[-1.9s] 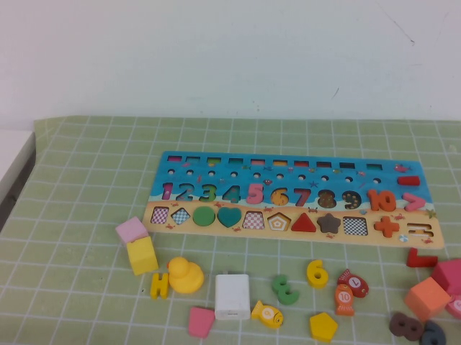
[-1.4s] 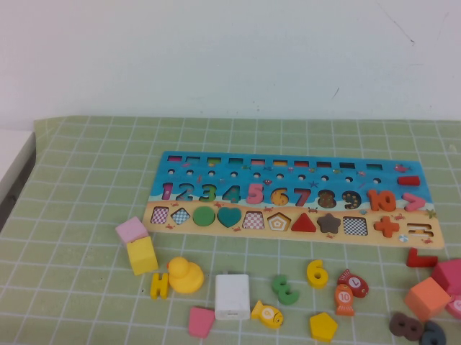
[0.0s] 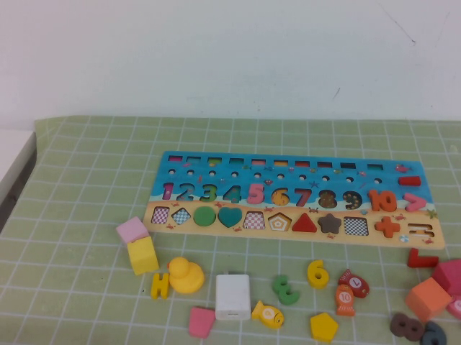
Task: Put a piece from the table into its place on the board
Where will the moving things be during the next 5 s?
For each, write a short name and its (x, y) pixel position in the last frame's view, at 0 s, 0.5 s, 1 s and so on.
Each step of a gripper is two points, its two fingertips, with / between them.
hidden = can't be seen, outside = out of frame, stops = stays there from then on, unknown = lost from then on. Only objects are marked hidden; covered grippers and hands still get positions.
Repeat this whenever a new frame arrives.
yellow number 6 piece: (317, 274) (317, 274) (317, 274) (317, 274) (317, 274) (318, 274) (309, 256) (287, 211) (275, 186) (279, 194) (279, 195)
robot's right gripper: outside outside (424, 231)/(424, 231) (326, 252)/(328, 252) (304, 272)/(331, 258) (302, 276)/(326, 264) (304, 272)/(320, 263) (258, 185)/(274, 179) (267, 177)/(284, 174) (271, 195)/(288, 193) (270, 192)/(287, 190)

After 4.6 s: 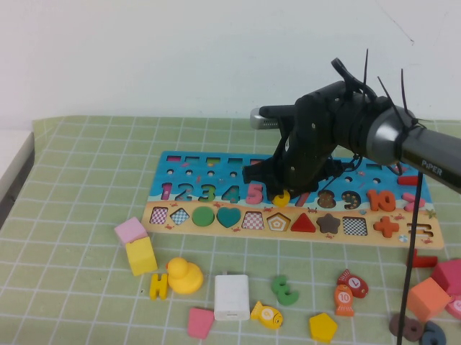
robot's right gripper: (272, 195)/(288, 193) (270, 192)/(287, 191) (271, 194)/(288, 193) (270, 193)/(287, 193) (269, 193)/(288, 193) (263, 186)/(292, 186) (294, 112)/(295, 112) (368, 3)/(368, 3) outside outside outside

